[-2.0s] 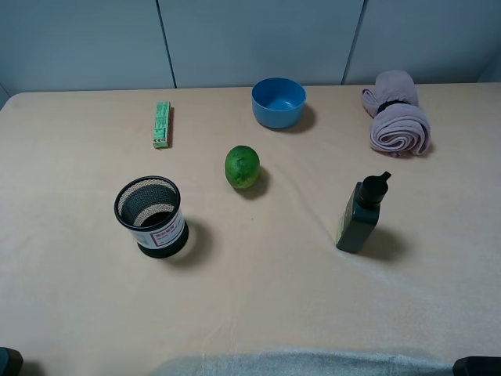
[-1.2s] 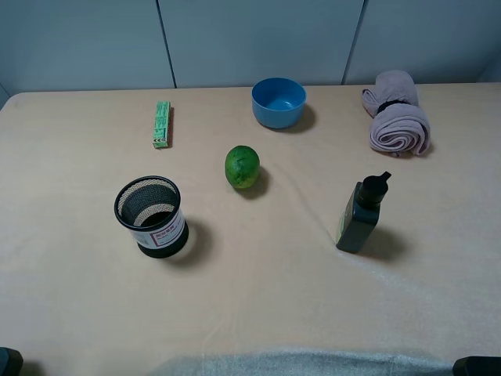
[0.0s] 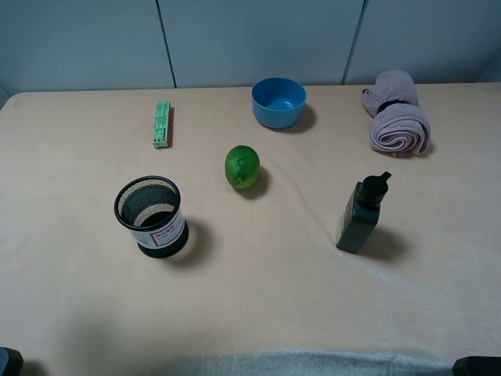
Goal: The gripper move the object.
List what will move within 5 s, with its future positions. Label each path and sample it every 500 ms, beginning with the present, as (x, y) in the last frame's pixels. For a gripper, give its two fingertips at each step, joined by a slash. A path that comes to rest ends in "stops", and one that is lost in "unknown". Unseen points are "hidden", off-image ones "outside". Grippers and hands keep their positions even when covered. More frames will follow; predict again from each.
black mesh pen holder with white label: (152, 217) (152, 217) (152, 217) (152, 217) (152, 217) (152, 217) (152, 217) (157, 218) (160, 217) (166, 195) (172, 163)
black robot gripper: outside outside (58, 181)/(93, 237) (102, 197)/(134, 246) (145, 213)/(174, 255) (155, 223)/(185, 265) (151, 225)/(183, 270) (151, 217)/(178, 253) (152, 212)/(177, 243) (157, 190)/(185, 221) (161, 158)/(192, 193)

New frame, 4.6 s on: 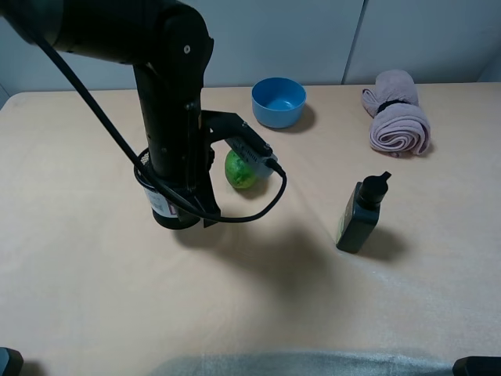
black mesh pen holder with white label: (168, 186) (173, 154) (157, 129) (133, 111) (109, 96) (97, 88) (92, 96) (88, 106) (96, 113) (98, 118) (101, 124)
black robot gripper: (159, 182)/(187, 213) (161, 150)/(194, 185) (146, 127)/(181, 159) (123, 114)/(160, 140) (99, 102)/(138, 123) (87, 93)/(126, 111) (83, 100)/(120, 115) (80, 110)/(115, 124) (87, 116)/(122, 130) (84, 116)/(126, 132) (79, 114)/(132, 131)

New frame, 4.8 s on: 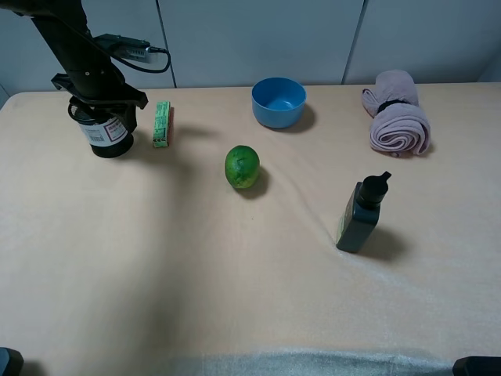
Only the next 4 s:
black robot gripper: (80, 114)/(132, 132) (78, 113)/(133, 129) (76, 105)/(127, 118) (43, 86)/(104, 99) (10, 54)/(70, 70) outside outside outside outside

